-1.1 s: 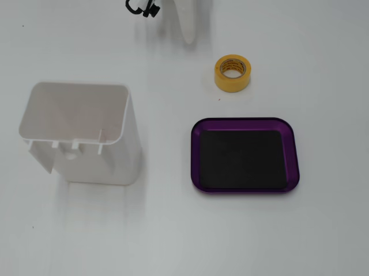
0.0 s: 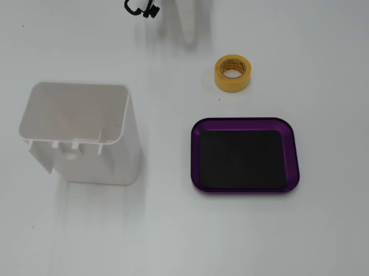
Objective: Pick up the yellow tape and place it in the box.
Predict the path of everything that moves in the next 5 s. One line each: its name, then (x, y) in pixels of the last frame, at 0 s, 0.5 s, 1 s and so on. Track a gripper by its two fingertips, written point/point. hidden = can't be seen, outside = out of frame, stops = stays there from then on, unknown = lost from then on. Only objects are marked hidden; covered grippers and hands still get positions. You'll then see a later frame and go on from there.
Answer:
yellow tape roll: (232, 73) (232, 73) (232, 73) (232, 73) (232, 73) (232, 72) (232, 71) (242, 68) (244, 68) (246, 67) (241, 78)
white robot gripper: (189, 43)/(187, 38) (184, 43)/(181, 37) (205, 38)/(197, 28) (227, 57)/(216, 41) (243, 60)/(230, 45) (243, 66)/(231, 53) (243, 66)/(231, 53) (238, 61)/(227, 48) (240, 64)/(230, 52) (241, 66)/(234, 57) (238, 77)/(232, 69)

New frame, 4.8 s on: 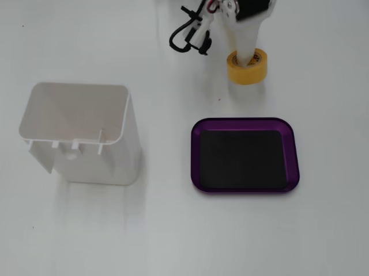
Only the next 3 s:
yellow tape roll: (247, 66) (240, 97) (254, 129) (248, 149) (245, 157) stops
white robot gripper: (243, 67)/(236, 58) (238, 95)/(232, 86) (252, 112)/(244, 102) (249, 55)/(239, 47) (234, 37)/(225, 30) (210, 44)/(205, 37) (186, 51)/(186, 45)

